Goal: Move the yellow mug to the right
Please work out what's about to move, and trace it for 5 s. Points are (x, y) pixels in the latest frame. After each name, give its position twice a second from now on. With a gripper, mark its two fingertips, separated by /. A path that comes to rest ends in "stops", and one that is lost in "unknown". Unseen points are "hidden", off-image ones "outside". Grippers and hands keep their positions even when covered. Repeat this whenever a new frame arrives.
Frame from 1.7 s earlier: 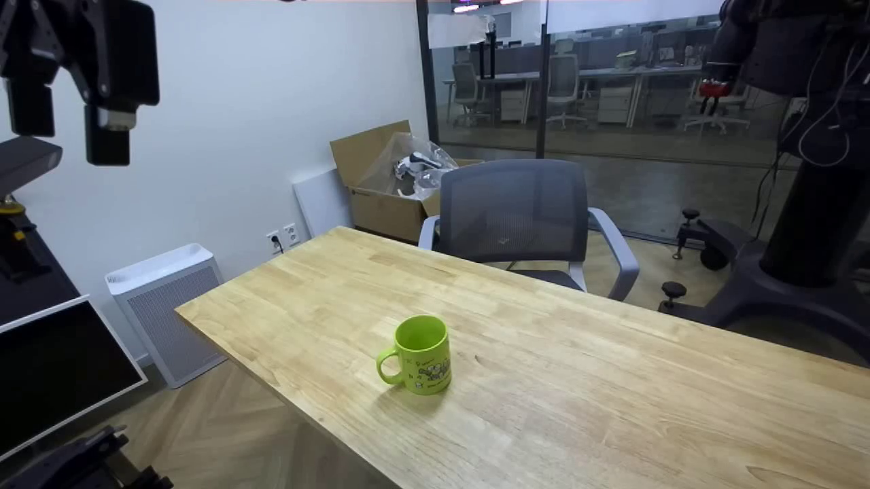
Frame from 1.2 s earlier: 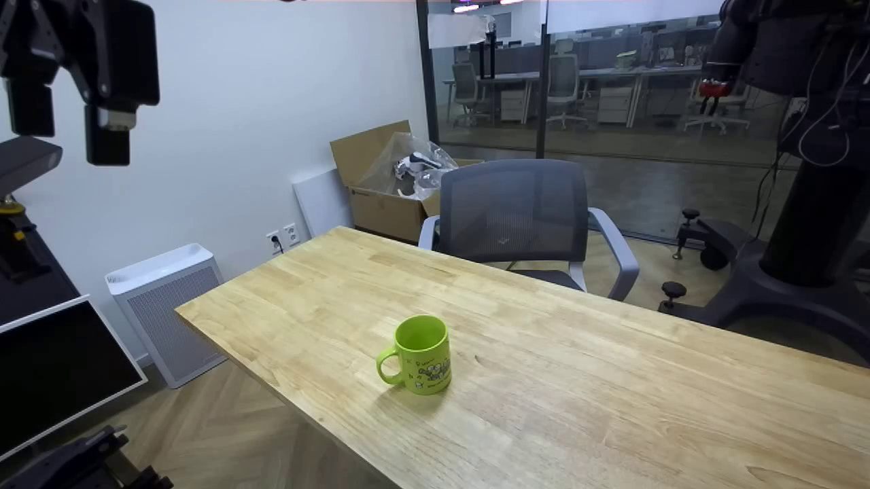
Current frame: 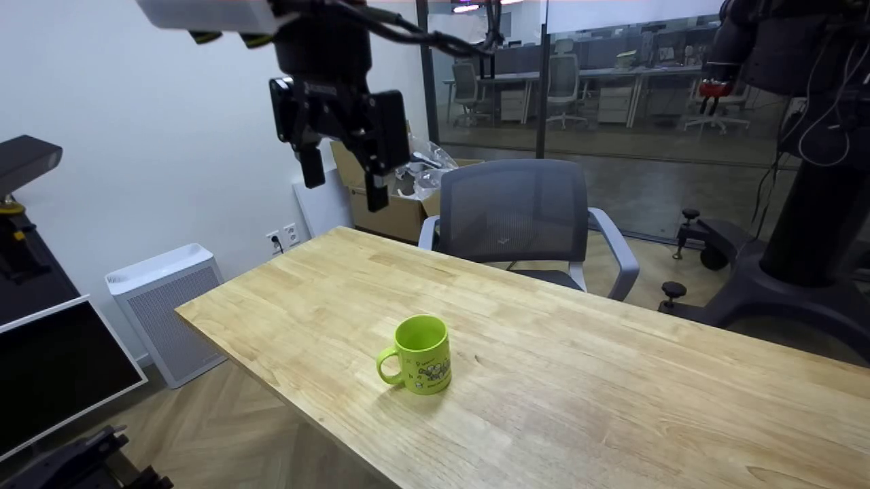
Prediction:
gripper: (379, 206)/(321, 185) (433, 238)/(377, 216) (469, 223)/(413, 207) (469, 222)/(413, 206) (468, 231)/(413, 215) (473, 270)/(419, 250) (477, 315)/(425, 291) (476, 327)/(429, 304) (477, 328)/(430, 305) (476, 329)/(429, 306) (459, 344)/(415, 322)

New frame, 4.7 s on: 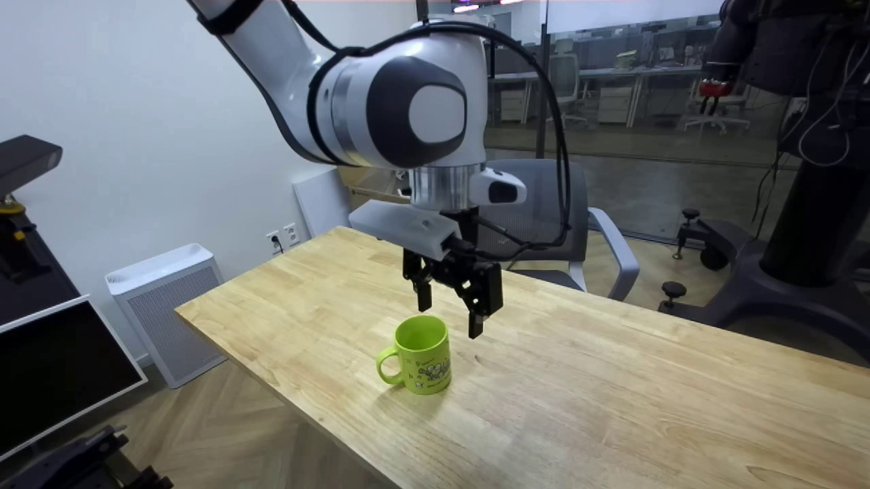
yellow-green mug: (420, 356) (420, 356) (420, 356) (420, 356) (419, 359) (419, 362) (423, 344) (450, 350) (517, 379) (589, 429) (616, 458)
gripper: (474, 334)/(427, 310) (455, 346)/(411, 325) (456, 361)/(413, 339) (453, 375)/(422, 358) (440, 378)/(432, 373) (439, 374)/(435, 371) (445, 334)/(440, 332) (475, 358)/(470, 355) (546, 397)/(540, 392) (628, 456)/(620, 449) outside

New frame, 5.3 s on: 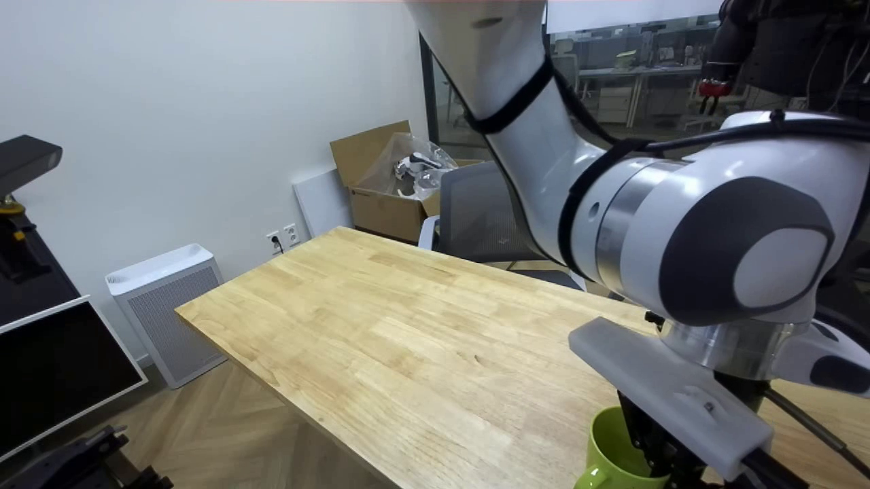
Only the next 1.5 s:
gripper: outside outside outside/(646, 471) (710, 486)/(633, 416)

